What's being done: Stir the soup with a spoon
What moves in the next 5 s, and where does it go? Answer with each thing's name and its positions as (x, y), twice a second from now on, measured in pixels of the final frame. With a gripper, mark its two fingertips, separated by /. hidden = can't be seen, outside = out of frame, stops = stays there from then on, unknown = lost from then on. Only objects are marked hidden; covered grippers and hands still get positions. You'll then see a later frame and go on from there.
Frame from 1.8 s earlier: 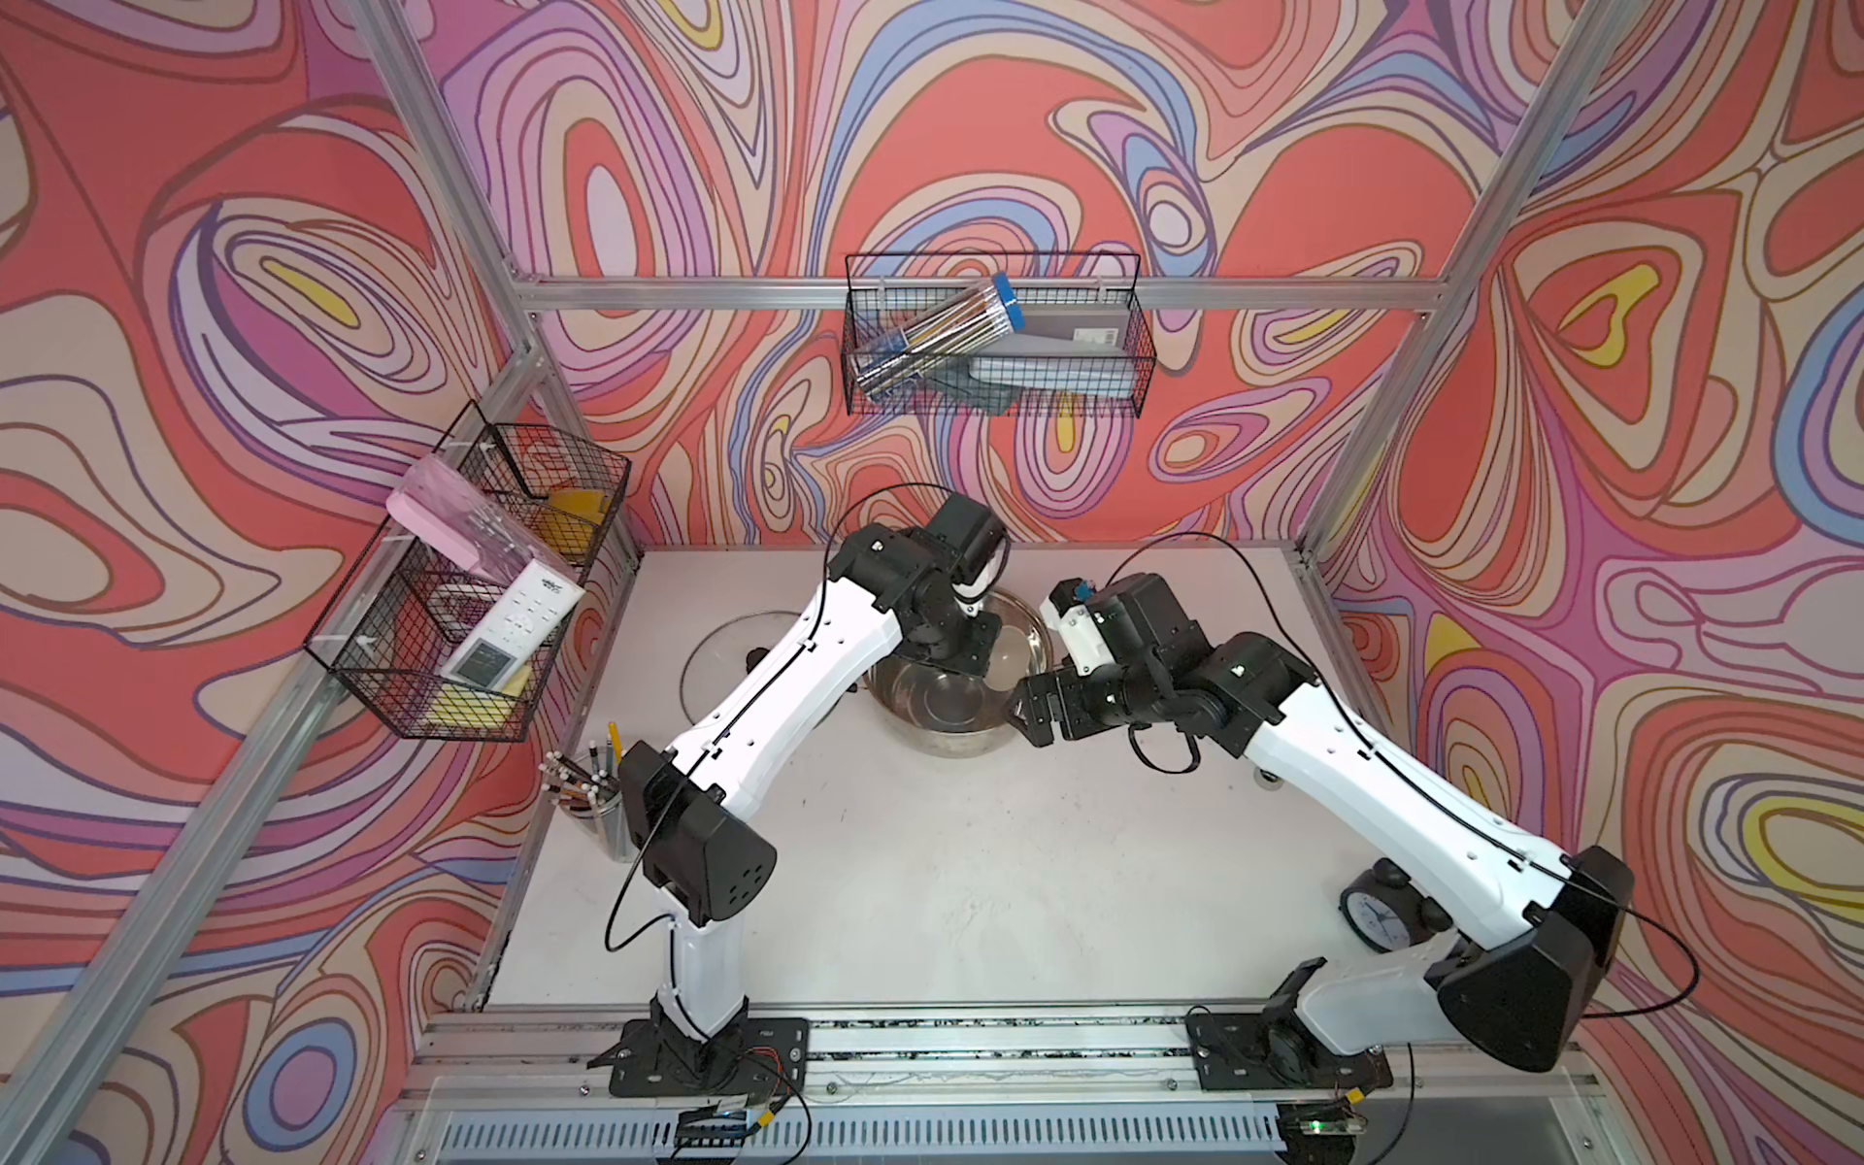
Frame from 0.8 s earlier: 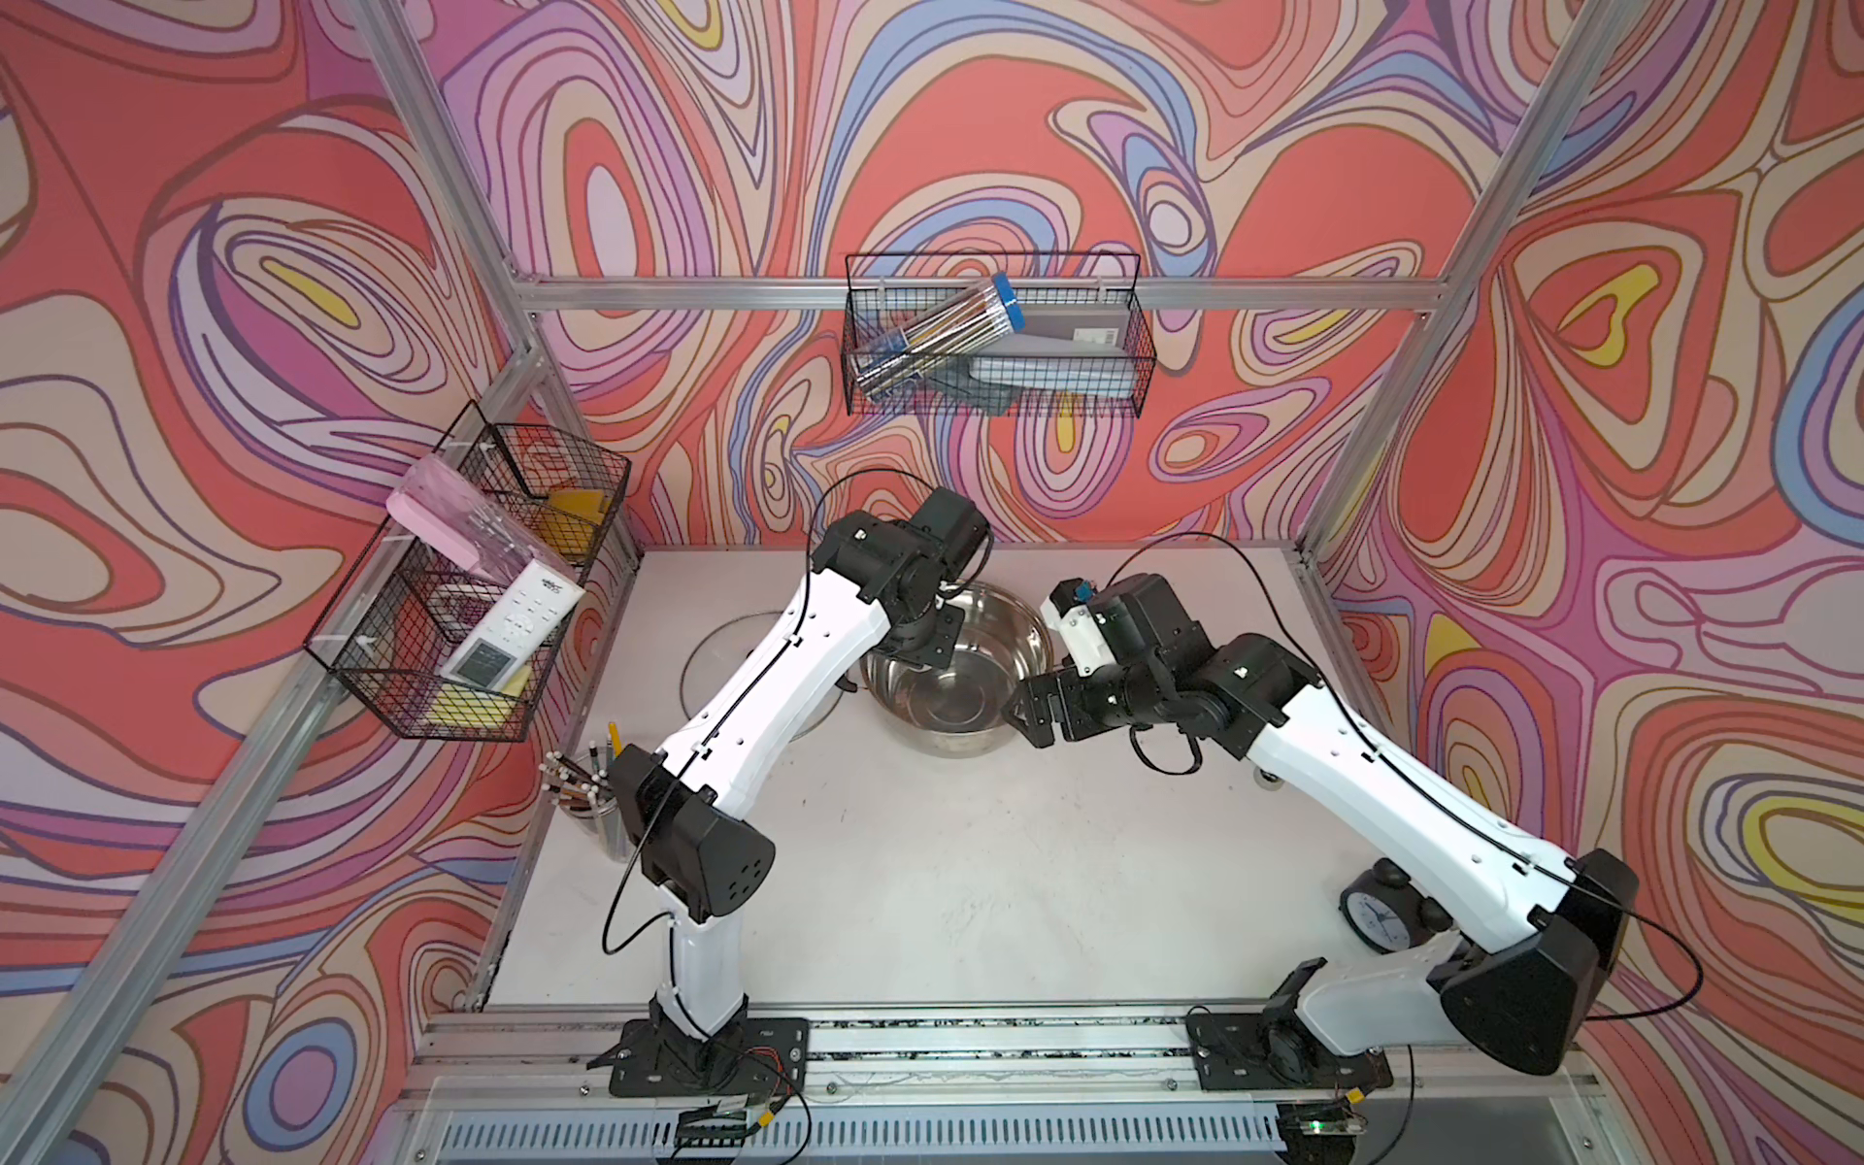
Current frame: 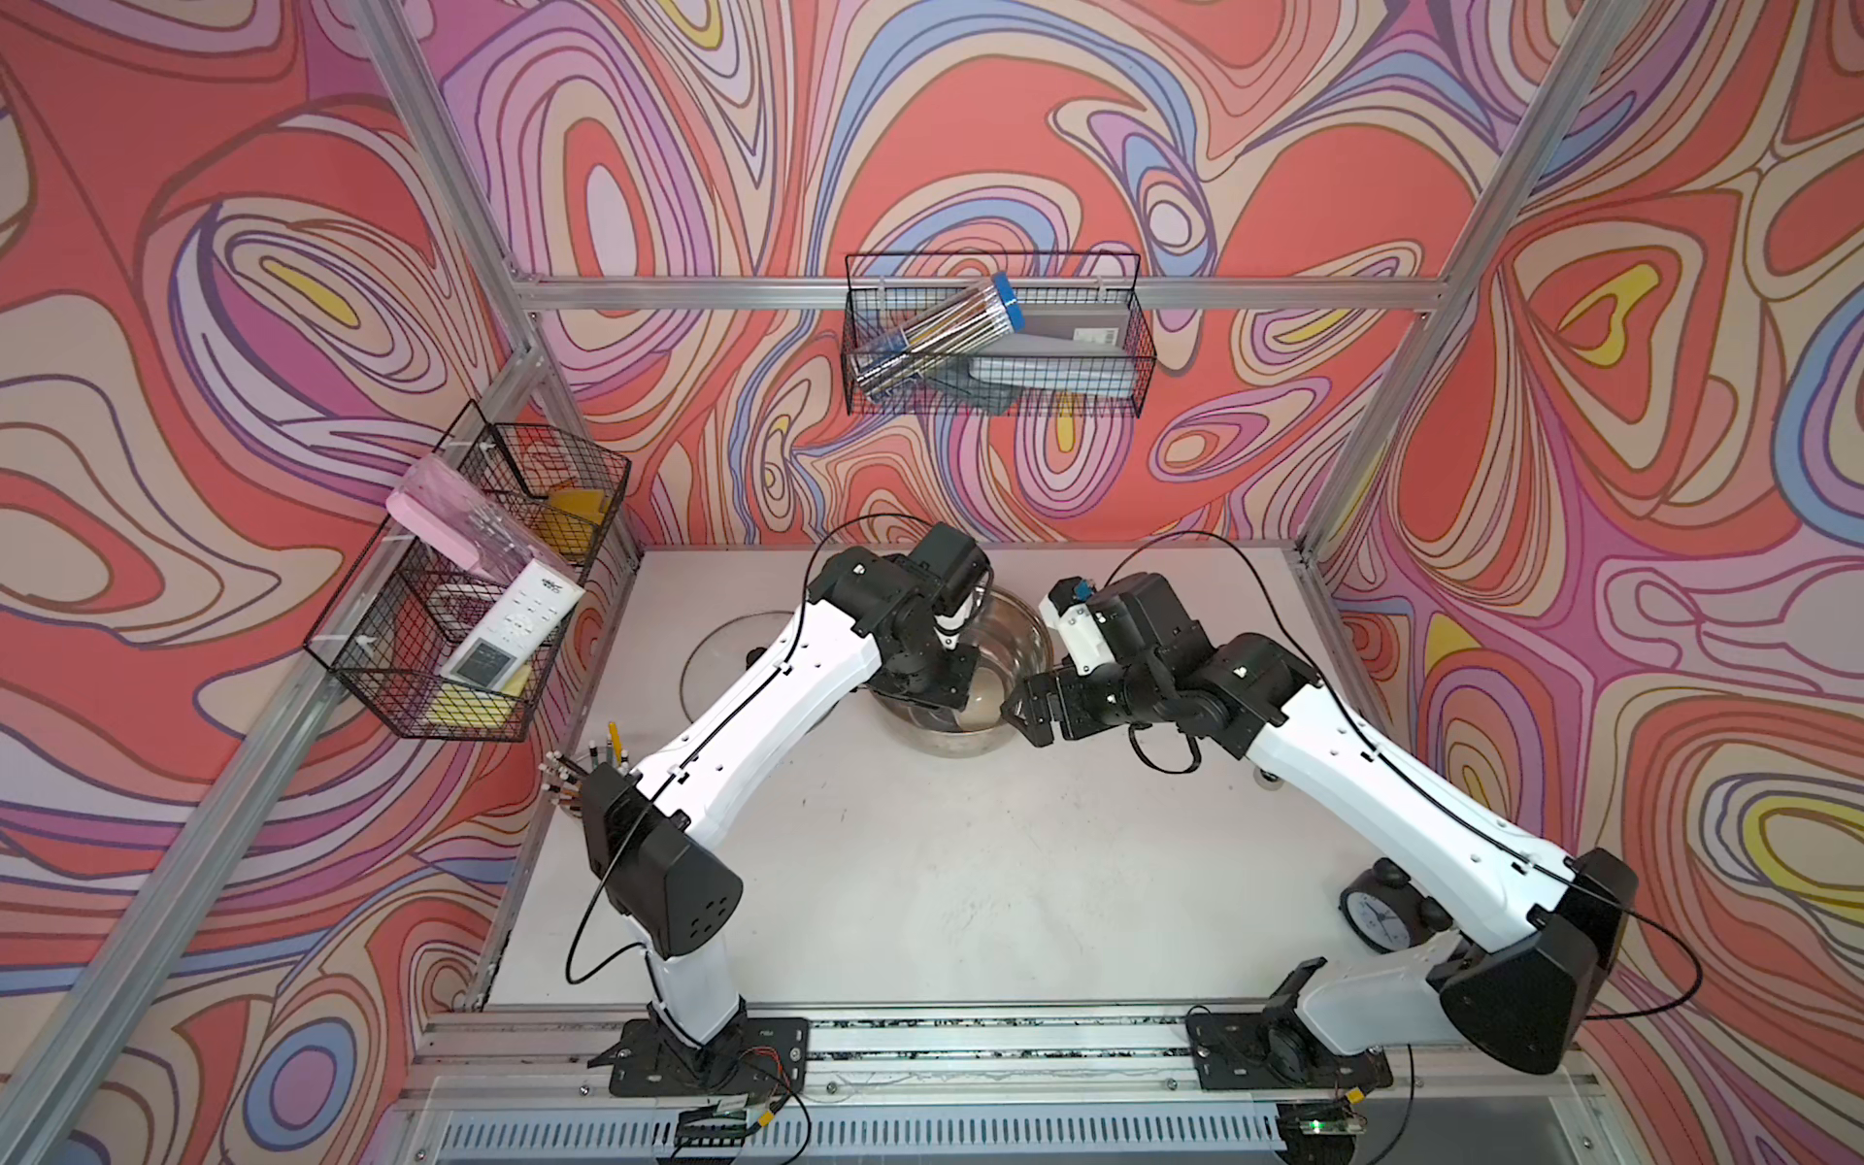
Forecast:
cream plastic ladle: (955, 684) (914, 673) (960, 654) (963, 677) (926, 676) (955, 640) (955, 667) (926, 680) (942, 642) (962, 663) (928, 670)
robot's left gripper: (942, 700)/(948, 701) (894, 684)/(899, 685) (942, 649)/(947, 650) (962, 703)/(966, 704) (906, 694)/(911, 696) (933, 654)/(938, 656) (970, 683)/(975, 685) (895, 711)/(900, 712) (922, 640)/(927, 642) (971, 685)/(976, 687) (905, 688)/(910, 690)

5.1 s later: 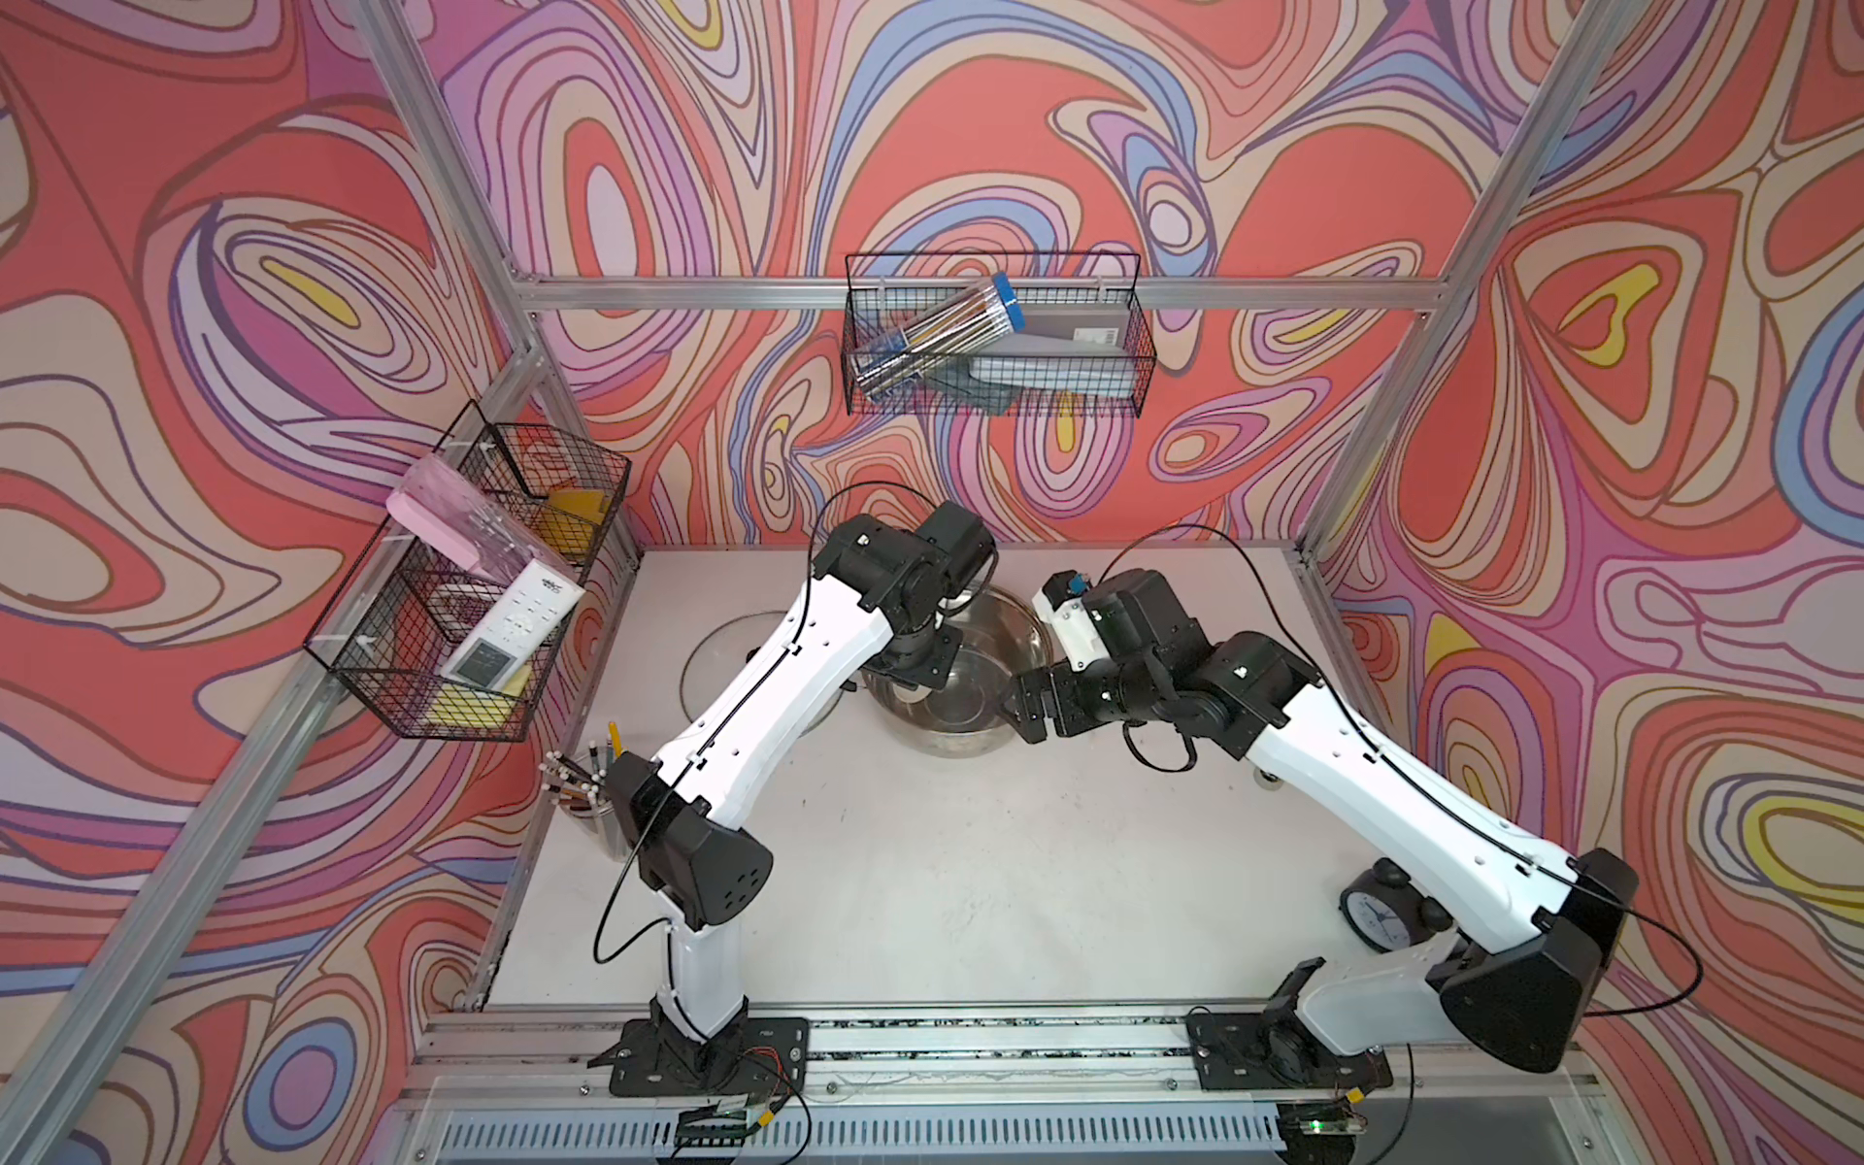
cream plastic ladle: (917, 667) (952, 623) (979, 667) (925, 686) (959, 658) (1065, 763) (1068, 813) (1021, 834) stops
robot's left gripper: (903, 672)/(908, 674) (938, 640)/(943, 641) (967, 682)/(972, 684) (899, 707)/(905, 709) (927, 662)/(933, 662) (1021, 796)/(1024, 795) (1025, 838)/(1029, 836) (897, 846)/(955, 807) (810, 724)/(888, 721) (746, 689)/(826, 696) (697, 736)/(769, 729)
robot's right gripper: (999, 705)/(1067, 685) (1025, 711)/(1096, 690) (1027, 712)/(1099, 691) (1023, 711)/(1094, 690) (1047, 695)/(1122, 678) (1080, 681)/(1158, 670) (1090, 694)/(1167, 685) (1083, 703)/(1160, 694) (1088, 652)/(1172, 640) (1193, 647)/(1271, 653) (1174, 688)/(1244, 693)

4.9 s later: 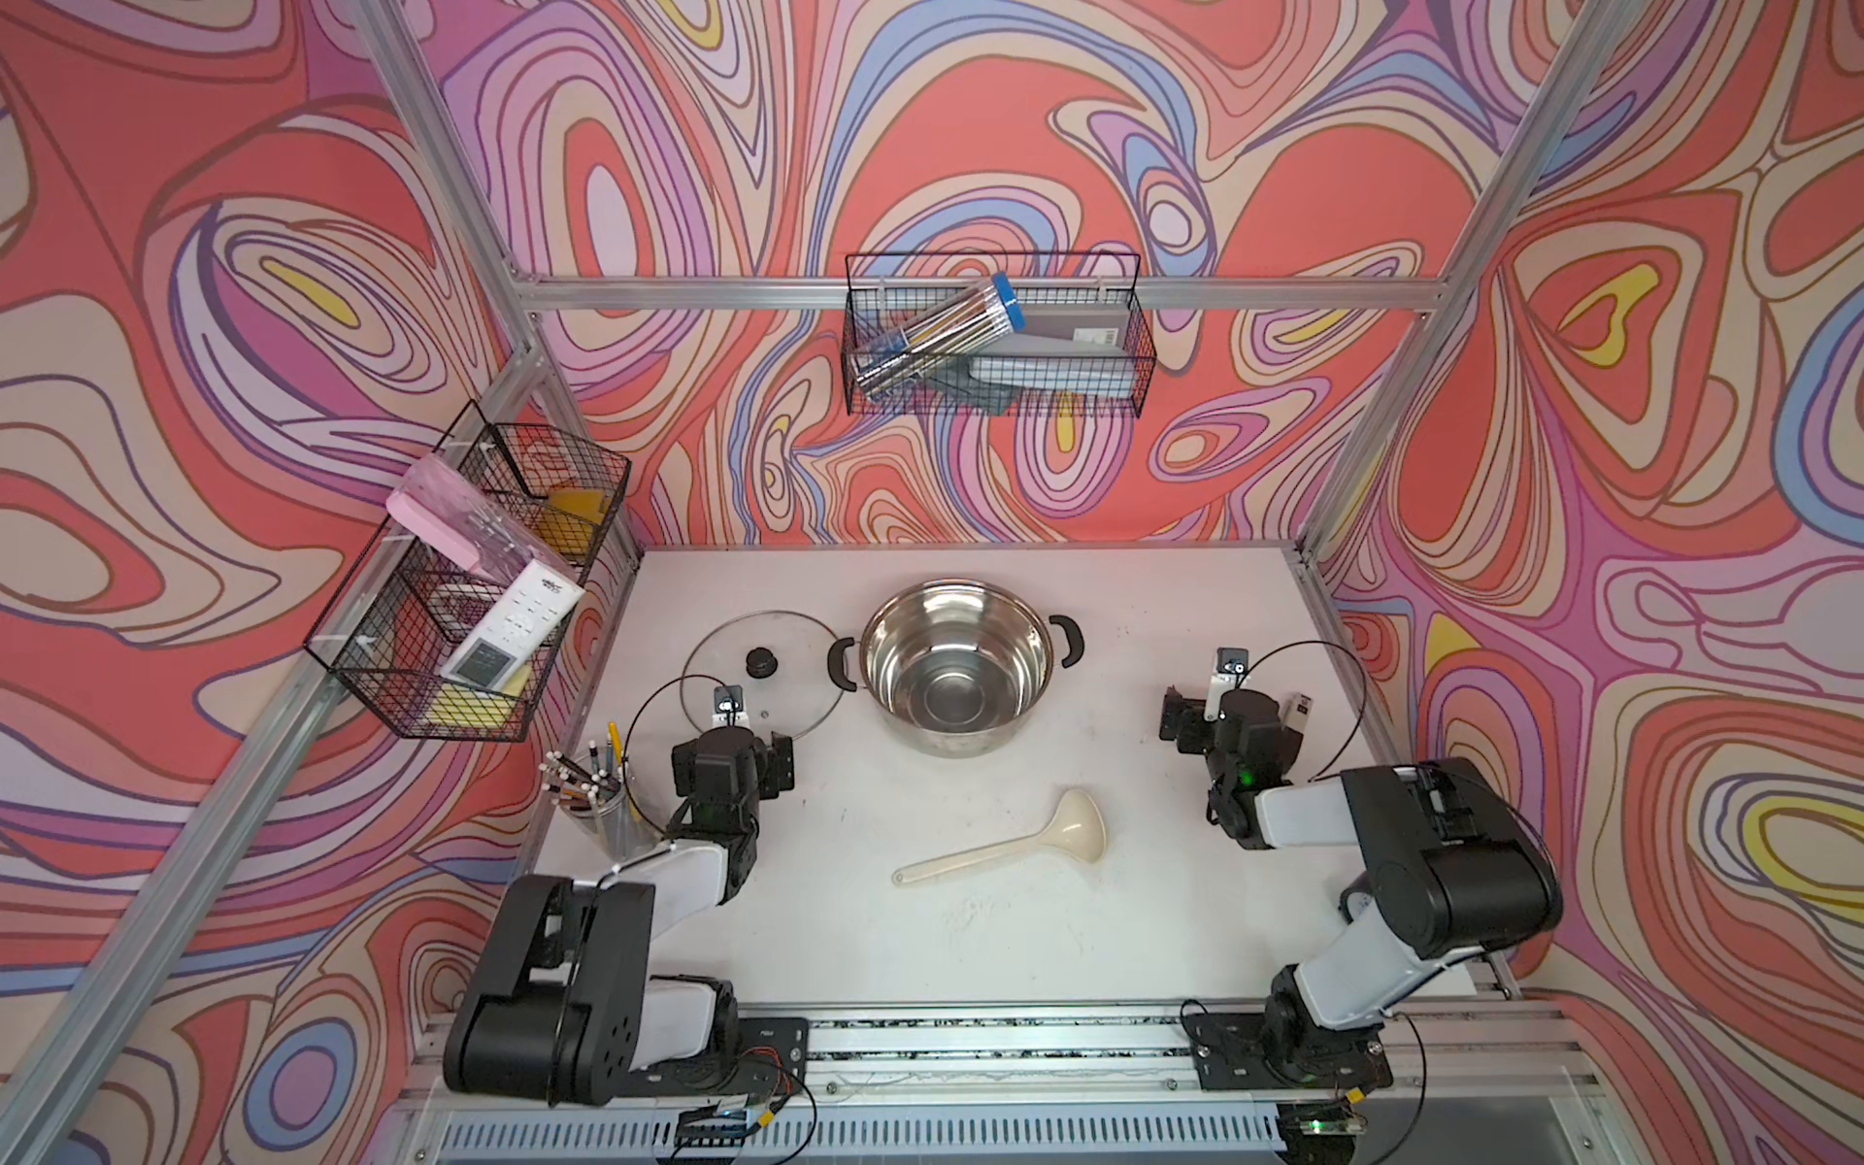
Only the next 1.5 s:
robot's left gripper: (701, 743)/(774, 737) (708, 711)/(778, 706) (722, 705)/(791, 705) (724, 704)/(792, 704)

